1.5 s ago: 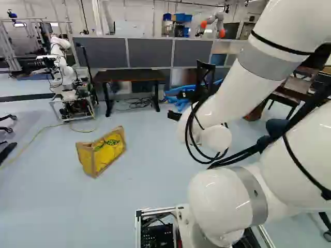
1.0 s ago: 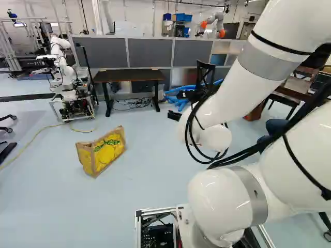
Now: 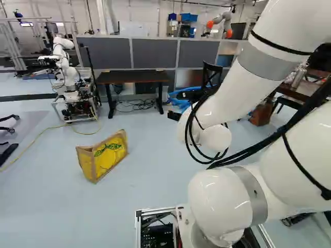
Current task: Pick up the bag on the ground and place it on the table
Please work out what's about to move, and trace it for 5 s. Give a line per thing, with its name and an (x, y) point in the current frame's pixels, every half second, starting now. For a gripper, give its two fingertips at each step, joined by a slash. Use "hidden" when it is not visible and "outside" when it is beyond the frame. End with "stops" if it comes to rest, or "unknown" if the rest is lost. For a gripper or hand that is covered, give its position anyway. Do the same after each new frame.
yellow lemon-print tote bag: (102, 156) (121, 155) (140, 154) (148, 159) (153, 166) (152, 174) stops
robot's right gripper: (171, 111)/(194, 110) (171, 111)/(194, 110) (171, 111)/(194, 110) (171, 111)/(194, 110) (171, 111)/(194, 110) (171, 111)/(194, 110) (169, 110)/(191, 108) (164, 112)/(184, 110) (161, 118)/(179, 114) (159, 123)/(175, 118) (159, 132)/(174, 126)

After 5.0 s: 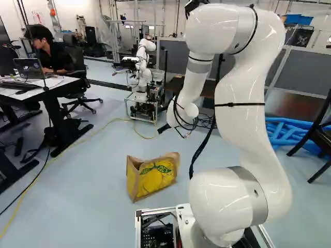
robot's right gripper: (159, 132)/(174, 126) (160, 139)/(174, 131) (161, 144)/(174, 135) (159, 146)/(171, 137) (158, 149)/(167, 139) (155, 152)/(162, 140) (157, 156)/(161, 143) (160, 160)/(159, 146) (162, 163)/(157, 149) (159, 165)/(154, 152) (154, 169)/(148, 156)

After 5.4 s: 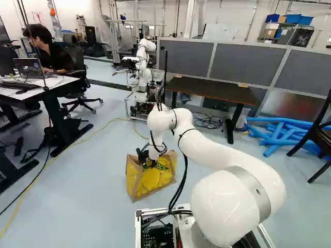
yellow lemon-print tote bag: (151, 175) (149, 174) (149, 174) (149, 172) (149, 170) (150, 171) (151, 173) (155, 175) (161, 174) (164, 171) (166, 171)
robot's right gripper: (152, 169)/(148, 162) (150, 166)/(150, 166) (150, 166)/(150, 165) (150, 165)/(150, 164) (150, 164)/(150, 163) (151, 164)/(151, 164) (152, 167)/(151, 166) (155, 169)/(155, 169) (160, 168)/(160, 168) (161, 165)/(161, 164) (163, 165)/(163, 164)

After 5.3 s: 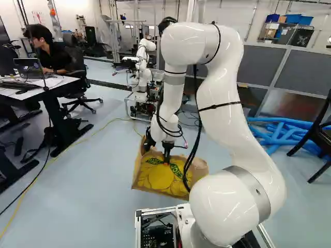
yellow lemon-print tote bag: (169, 172) (173, 170) (178, 169) (182, 164) (186, 158) (188, 151) (187, 145) (186, 140) (186, 135) (187, 131) (186, 128)
robot's right gripper: (165, 165)/(166, 165) (170, 164)/(170, 164) (174, 161)/(175, 161) (177, 155)/(178, 154) (181, 149)/(182, 149) (184, 144)/(184, 143) (183, 137)/(183, 137) (181, 132)/(182, 132) (182, 128)/(182, 128) (182, 122)/(182, 122) (181, 118)/(182, 117)

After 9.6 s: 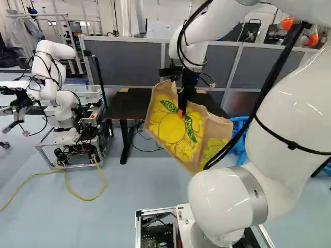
yellow lemon-print tote bag: (187, 128) (187, 126) (187, 121) (188, 116) (188, 116) (188, 116) (188, 116) (188, 115) (187, 111) (185, 107) (182, 108)
robot's right gripper: (181, 117)/(182, 117) (181, 117)/(182, 117) (181, 112)/(182, 112) (183, 106)/(183, 106) (183, 106)/(183, 106) (183, 106)/(183, 106) (183, 106)/(183, 106) (182, 106)/(183, 105) (182, 103)/(183, 102) (182, 98)/(182, 98) (180, 100)/(180, 100)

